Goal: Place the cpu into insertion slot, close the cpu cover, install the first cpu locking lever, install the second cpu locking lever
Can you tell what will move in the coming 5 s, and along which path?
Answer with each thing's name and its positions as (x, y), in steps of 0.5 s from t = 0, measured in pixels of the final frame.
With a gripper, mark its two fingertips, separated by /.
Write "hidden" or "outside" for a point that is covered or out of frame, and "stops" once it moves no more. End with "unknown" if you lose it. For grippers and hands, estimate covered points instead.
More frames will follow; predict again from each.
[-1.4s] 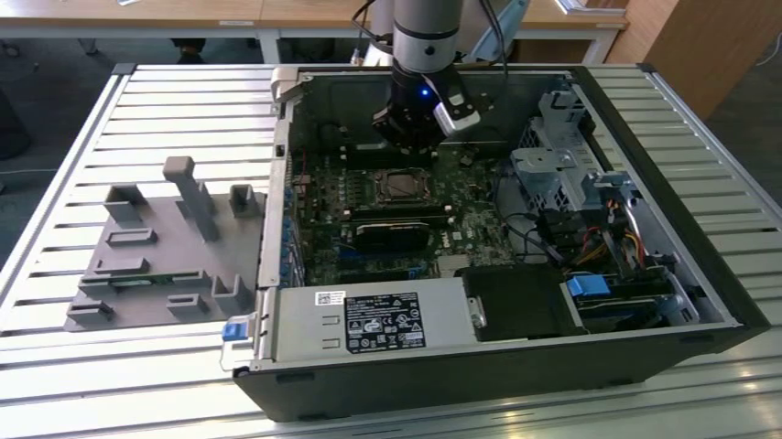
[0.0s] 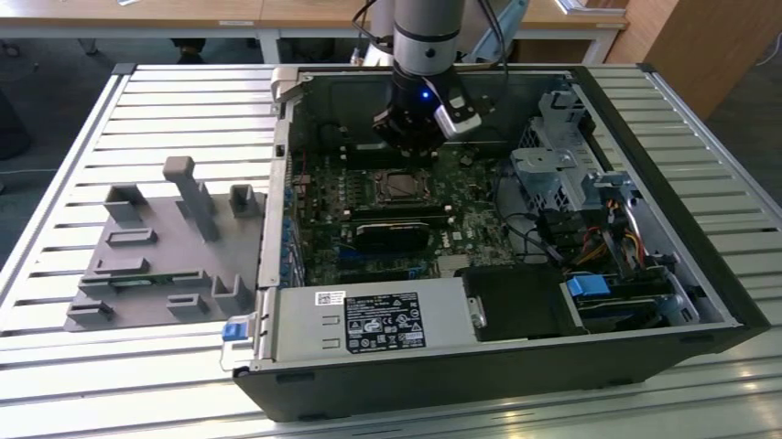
gripper: (411, 171)/(411, 171) (411, 172)/(411, 172) (411, 172)/(411, 172) (413, 164)/(412, 164) (414, 154)/(414, 154) (415, 153)/(414, 153) (416, 159)/(416, 159) (418, 167)/(417, 167) (416, 171)/(415, 171) (415, 176)/(414, 176) (416, 183)/(415, 183)

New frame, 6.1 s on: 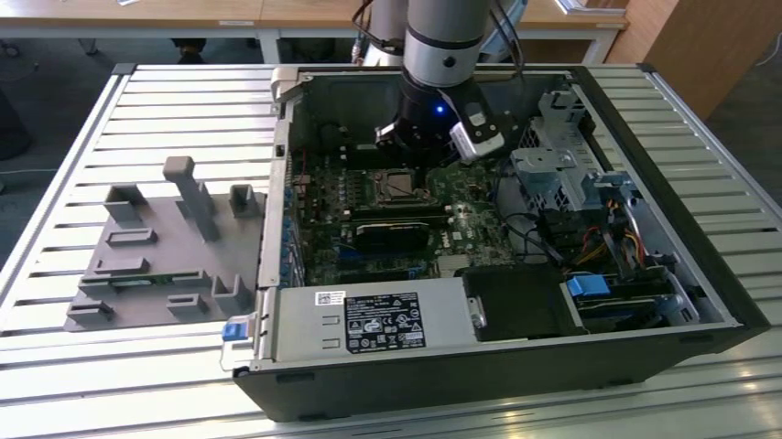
metal cpu locking lever: (420, 189) (418, 190) (416, 190) (414, 191) (412, 191) (411, 191) (410, 192) (409, 193) stops
gripper: (416, 190)/(416, 190) (417, 194)/(416, 194) (414, 196)/(414, 196) (407, 196)/(407, 196) (402, 197)/(401, 197) (399, 198)/(399, 198) (398, 202)/(397, 202) (397, 201)/(397, 201) (395, 202)/(394, 202) (390, 203)/(389, 203) (388, 206)/(388, 206)

